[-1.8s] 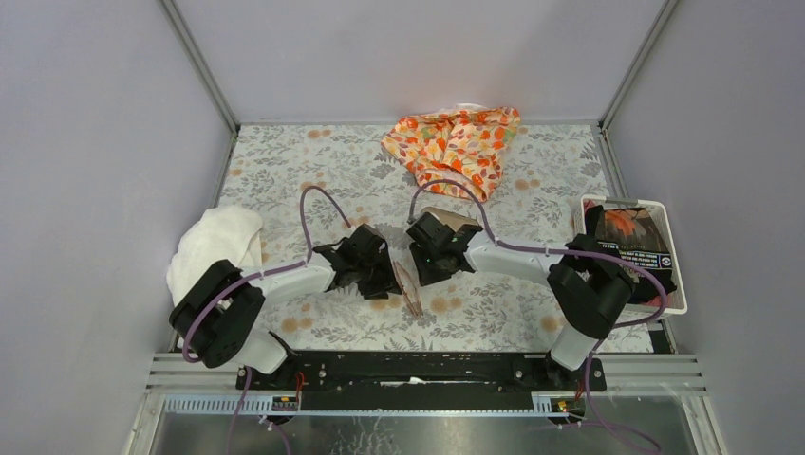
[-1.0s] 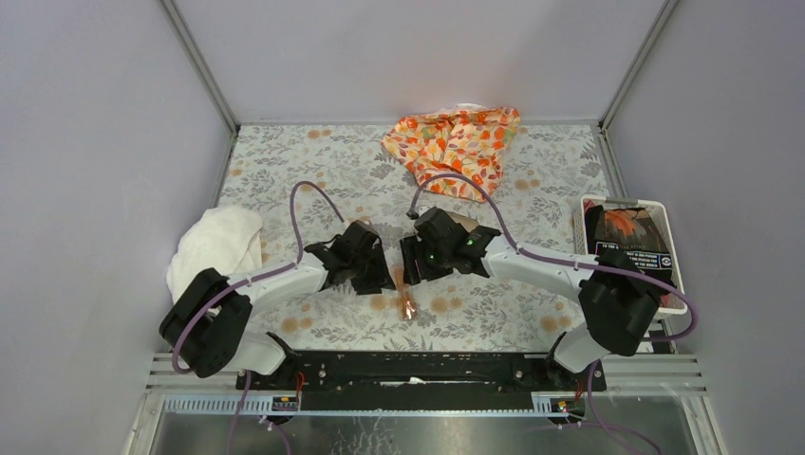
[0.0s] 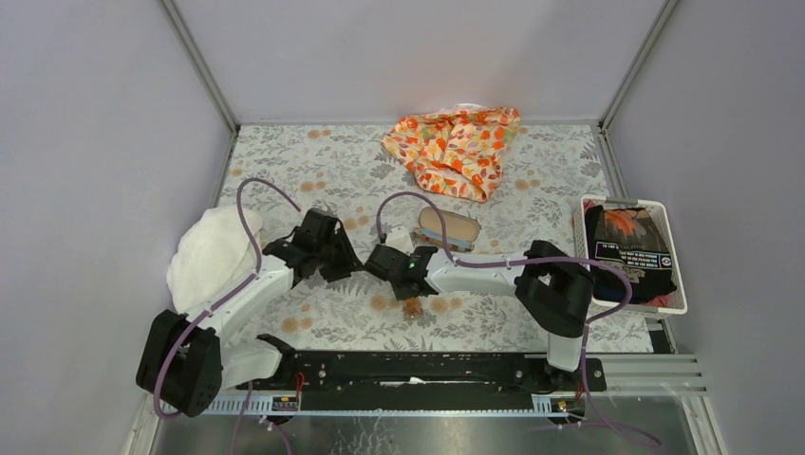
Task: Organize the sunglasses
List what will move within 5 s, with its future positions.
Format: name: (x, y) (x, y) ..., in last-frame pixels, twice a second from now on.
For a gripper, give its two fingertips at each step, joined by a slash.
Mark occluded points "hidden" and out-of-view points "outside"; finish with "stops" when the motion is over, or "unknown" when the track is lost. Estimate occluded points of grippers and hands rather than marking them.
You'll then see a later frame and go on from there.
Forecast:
orange-tinted sunglasses: (409, 290) (416, 288) (414, 280) (412, 267) (413, 262) (418, 259) (418, 257) (423, 267) (436, 288) (439, 290) hidden
robot's left gripper: (352, 273)/(363, 268) (352, 278)/(363, 273) (360, 274)/(380, 266) (377, 247)/(398, 243) (388, 246)/(405, 242) (392, 244)/(408, 240) (401, 250)/(411, 243) (364, 270)/(379, 256) (350, 283)/(370, 268) stops
robot's right gripper: (405, 289)/(412, 286) (412, 287)/(417, 285) (417, 279)/(421, 278) (417, 262)/(419, 262) (414, 256)/(415, 256) (424, 252)/(424, 253) (423, 251)/(423, 253) (424, 262)/(427, 263) (437, 286)/(442, 285) (432, 287)/(449, 281) (439, 287)/(446, 284)

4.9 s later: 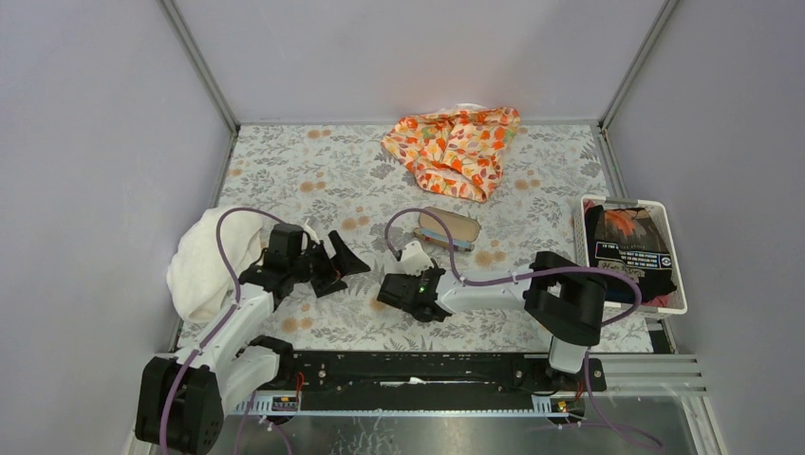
robot's left gripper: (349, 284)/(370, 268) (353, 286)/(373, 271) (369, 301)/(388, 282) (374, 296)/(392, 273) (380, 296)/(395, 279) (387, 299)/(394, 291) (389, 297)/(393, 293) (389, 298)/(393, 294) (388, 300)/(393, 294) (380, 297)/(400, 278) (382, 260)/(402, 238)
robot's right gripper: (438, 288)/(445, 285) (441, 282)/(441, 282) (416, 294)/(416, 294) (414, 294)/(414, 294) (409, 296)/(409, 296) (404, 302)/(404, 302) (398, 307)/(408, 300) (384, 312)/(402, 295) (393, 311)/(401, 302) (396, 304)/(403, 297) (443, 264)/(452, 260)

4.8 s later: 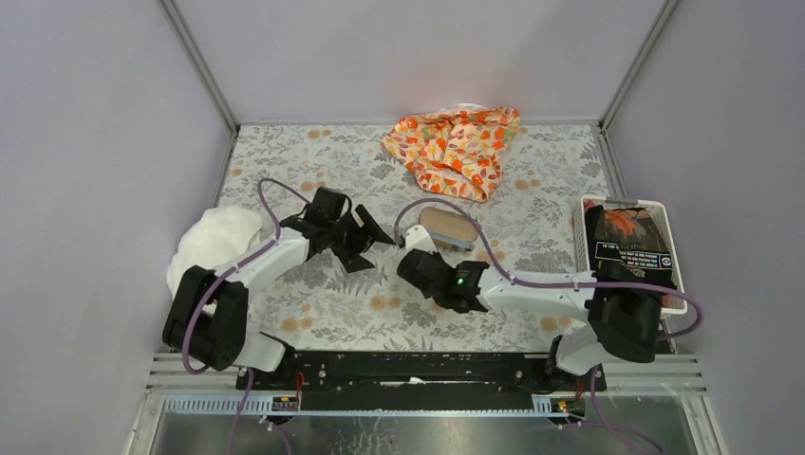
orange-tinted sunglasses: hidden hidden (481, 248) (477, 250) (463, 258) (454, 263) (449, 266) (448, 259) stops
plaid glasses case with tan lining: (448, 229) (448, 229) (449, 229) (451, 235) (452, 253) (456, 259) (462, 256) stops
robot's left gripper: (376, 265)/(395, 244) (407, 263)/(426, 240) (432, 250)/(442, 235) (439, 243)/(442, 239) (439, 259)/(442, 257) (430, 275)/(437, 272) (426, 273)/(433, 270) (421, 262)/(432, 258) (426, 254)/(436, 249) stops
robot's right gripper: (425, 277)/(432, 272) (474, 242)/(484, 240) (477, 244)/(486, 242) (475, 246)/(483, 244) (460, 258)/(467, 256) (444, 270)/(450, 269) (444, 266)/(450, 265) (452, 248)/(459, 247) stops

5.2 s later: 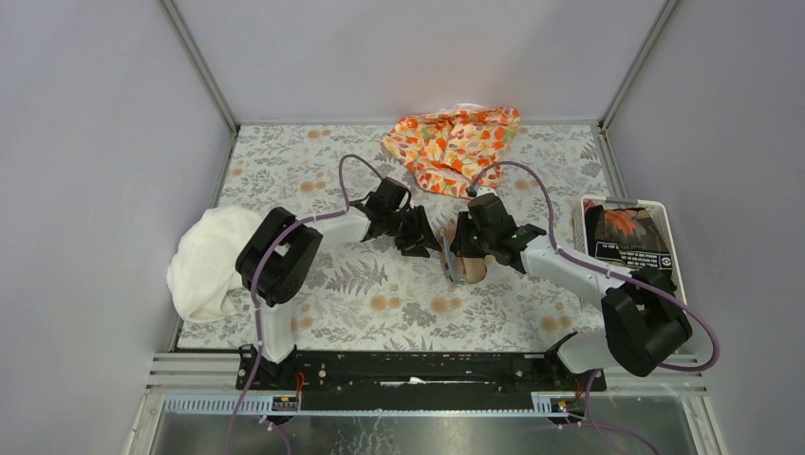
robot's right gripper: (452, 248)/(458, 248) (444, 254)/(450, 254) (440, 257)/(446, 258) (439, 258)/(445, 258) (443, 252)/(449, 252) (443, 254)/(450, 253) (437, 256)/(452, 254) (439, 249)/(453, 248) (427, 269)/(439, 266) (432, 271)/(444, 266) (439, 272)/(441, 271)

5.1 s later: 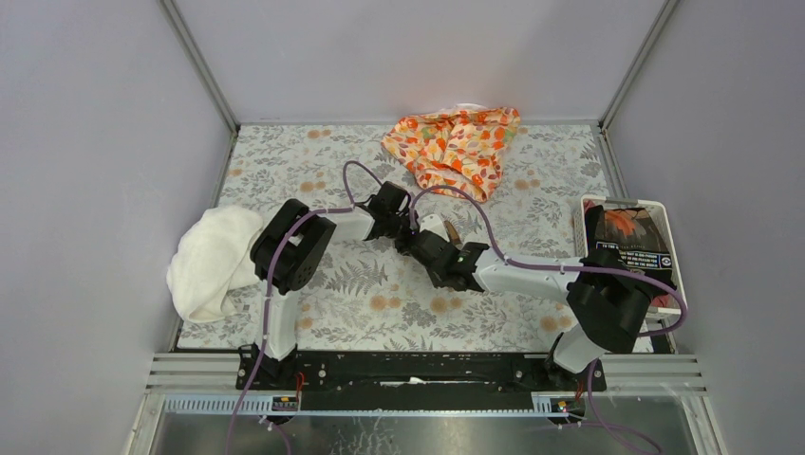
robot's right gripper: (441, 271)/(441, 271) (439, 266)/(439, 266) (444, 266)/(444, 266) (445, 267)/(445, 267) (444, 268)/(447, 267) (442, 259)/(447, 257) (437, 265)/(442, 264) (443, 258)/(448, 257) (462, 237)/(476, 238) (458, 248)/(461, 248) (446, 244)/(450, 244)

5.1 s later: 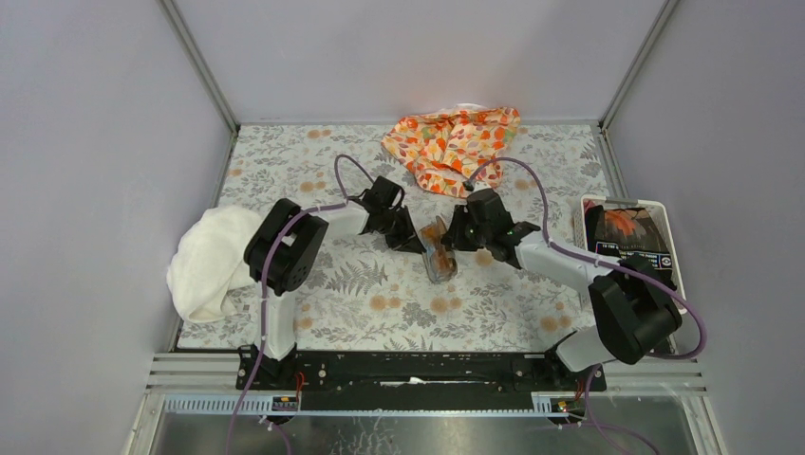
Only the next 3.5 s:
plaid glasses case with tan lining: (439, 250) (436, 248) (438, 252) (444, 259) (465, 254) (479, 252) stops
robot's left gripper: (424, 250)/(424, 250) (422, 247)/(422, 247) (429, 249)/(429, 249) (431, 252)/(433, 251) (420, 237)/(437, 233) (403, 251)/(421, 248) (391, 260)/(409, 258) (360, 221)/(384, 219)
robot's right gripper: (443, 242)/(446, 243) (436, 241)/(440, 241) (418, 267)/(420, 267) (422, 267)/(432, 265) (444, 250)/(472, 249) (473, 249)/(504, 253) (479, 245)/(487, 246) (503, 189)/(532, 197)

